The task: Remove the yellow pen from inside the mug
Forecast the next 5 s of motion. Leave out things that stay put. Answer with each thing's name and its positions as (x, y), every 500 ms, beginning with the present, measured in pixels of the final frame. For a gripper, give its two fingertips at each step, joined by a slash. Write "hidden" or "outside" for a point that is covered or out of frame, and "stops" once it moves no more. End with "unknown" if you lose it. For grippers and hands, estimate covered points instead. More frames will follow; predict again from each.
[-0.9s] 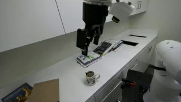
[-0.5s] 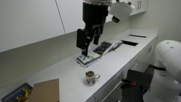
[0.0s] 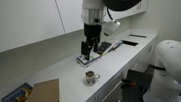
yellow and black pen: (89, 77) (89, 77) (89, 77) (89, 77) (89, 77) (89, 77) (89, 77) (89, 76) (87, 73) (84, 70) (82, 77)
gripper: (94, 51)/(87, 59) (92, 62)/(86, 69) (92, 63)/(87, 71) (93, 64)/(87, 72) (92, 67)/(88, 73) (91, 70)/(88, 75) (89, 72)/(87, 76) (88, 74)/(87, 76) (86, 72)/(85, 74) (80, 65)/(80, 66) (79, 73)/(78, 75)

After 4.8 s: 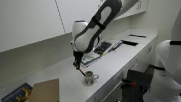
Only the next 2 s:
yellow and black pen: (82, 72) (83, 84) (81, 89) (78, 92) (76, 95)
gripper: (78, 67)/(77, 69) (79, 80)/(78, 81) (77, 88)/(76, 89) (73, 84)/(69, 90) (75, 77)/(71, 85)

